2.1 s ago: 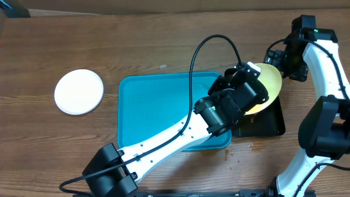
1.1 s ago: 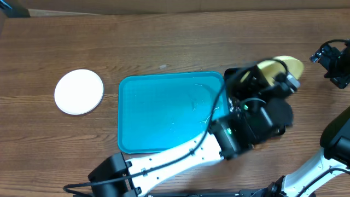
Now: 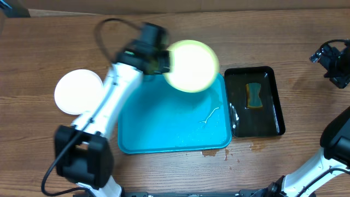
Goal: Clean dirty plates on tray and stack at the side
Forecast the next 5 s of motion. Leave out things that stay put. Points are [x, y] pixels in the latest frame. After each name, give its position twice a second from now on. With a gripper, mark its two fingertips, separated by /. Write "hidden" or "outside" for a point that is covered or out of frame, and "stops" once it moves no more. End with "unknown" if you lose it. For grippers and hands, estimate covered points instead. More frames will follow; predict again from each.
yellow plate: [191, 66] [87, 72] [73, 79] [78, 89] stops
robot's left gripper: [163, 63]/[163, 63] [65, 88]/[65, 88] [51, 96]/[51, 96] [54, 107]/[67, 87] [100, 82]/[119, 71] [127, 80]/[149, 76] stops
robot's right gripper: [311, 60]/[331, 78] [311, 60]/[331, 78] [311, 60]/[331, 78] [311, 60]/[331, 78] [311, 60]/[331, 78] [311, 60]/[331, 78] [311, 60]/[331, 78] [314, 50]/[334, 68] [274, 37]/[309, 40] [304, 101]/[348, 92] [279, 109]/[316, 101]

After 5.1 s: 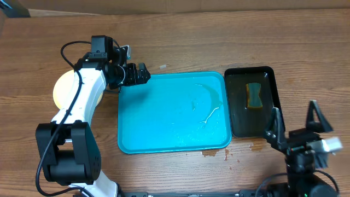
robot's left gripper: [127, 80]/[149, 76] [127, 80]/[149, 76] [127, 80]/[149, 76] [127, 80]/[149, 76] [127, 80]/[149, 76] [127, 80]/[149, 76] [93, 63]/[126, 62] [80, 109]/[116, 108] [80, 108]/[114, 108] [95, 114]/[123, 112] [97, 116]/[126, 115]
robot's right gripper: [273, 108]/[308, 101] [258, 108]/[287, 104] [251, 113]/[281, 109] stops

